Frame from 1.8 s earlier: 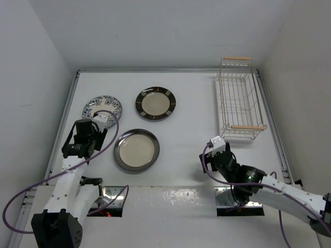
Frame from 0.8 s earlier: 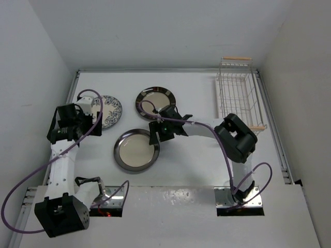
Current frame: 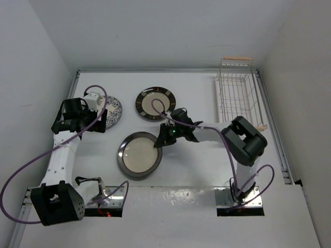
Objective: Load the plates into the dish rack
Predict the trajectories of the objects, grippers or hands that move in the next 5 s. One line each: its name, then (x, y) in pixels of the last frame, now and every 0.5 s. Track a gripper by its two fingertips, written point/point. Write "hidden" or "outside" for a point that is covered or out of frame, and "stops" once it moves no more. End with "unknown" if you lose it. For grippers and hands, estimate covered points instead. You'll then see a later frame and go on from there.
cream plate with gray metallic rim: (140, 155) (166, 117) (215, 110) (251, 106) (253, 107) stops
blue floral plate: (102, 112) (102, 112) (102, 112) (102, 112) (102, 112) (102, 112) (103, 112) (111, 116) (128, 123) (136, 129) (154, 118)
robot's left gripper: (87, 122)/(106, 125) (87, 122)/(105, 125) (88, 123)/(106, 126) (88, 123)/(106, 126) (88, 123)/(106, 126) (80, 118)/(98, 118) (80, 125)/(91, 121) (94, 117)/(94, 117) (112, 110)/(112, 110) (135, 117)/(135, 117) (127, 100)/(134, 109)
robot's right gripper: (155, 145)/(155, 145) (180, 113)/(181, 113) (262, 70)/(264, 70) (262, 100)/(263, 100) (264, 101)/(268, 100) (254, 100)/(274, 98) (247, 87)/(270, 85) (236, 87)/(260, 85) (178, 116)/(192, 106) (154, 126)/(164, 119) (160, 123)/(160, 122)

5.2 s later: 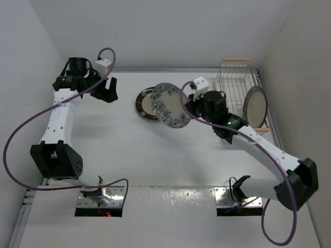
blue floral plate: (171, 105) (224, 84) (247, 103) (246, 107) (245, 106) (245, 104) (242, 106) (242, 108) stops
beige plate with dark striped rim: (156, 103) (156, 103) (156, 103) (156, 103) (156, 103) (156, 103) (156, 103) (156, 103) (156, 103) (157, 104) (162, 111)
robot's left gripper: (105, 91)/(118, 98) (97, 96)/(111, 100) (97, 99)/(110, 102) (97, 99)/(110, 102) (96, 100)/(110, 103) (97, 100)/(110, 103) (97, 100)/(110, 103) (101, 103)/(114, 106) (121, 107)/(132, 110) (133, 105)/(142, 106) (148, 107)/(148, 107)
robot's right gripper: (186, 104)/(187, 104) (253, 77)/(254, 77) (257, 108)/(258, 108) (258, 113)/(259, 114) (259, 110)/(261, 110) (259, 108)/(260, 108) (255, 110)/(256, 110) (250, 112)/(256, 113) (244, 109)/(262, 109) (245, 101)/(266, 102) (235, 103)/(256, 102)

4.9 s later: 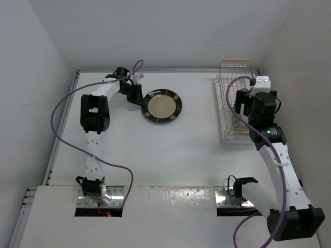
beige plate with dark striped rim: (162, 106) (163, 124) (160, 136) (164, 136) (179, 116) (218, 85) (237, 96) (236, 106) stops
robot's left gripper: (145, 106)/(145, 106) (149, 110)/(149, 110) (156, 123)/(156, 123) (155, 121)/(155, 121) (127, 85)/(139, 95) (116, 90)/(129, 97) (115, 90)/(129, 96) (115, 92)/(129, 98) (114, 92)/(128, 98) (113, 92)/(127, 98) (104, 114)/(119, 119)
robot's right gripper: (241, 101)/(262, 101) (193, 120)/(207, 113) (172, 132)/(183, 125) (166, 137)/(167, 136) (187, 112)/(188, 112) (236, 80)/(237, 80) (251, 86)/(252, 86) (245, 98)/(246, 98) (241, 102)/(243, 102) (233, 94)/(251, 90) (221, 120)/(242, 115)

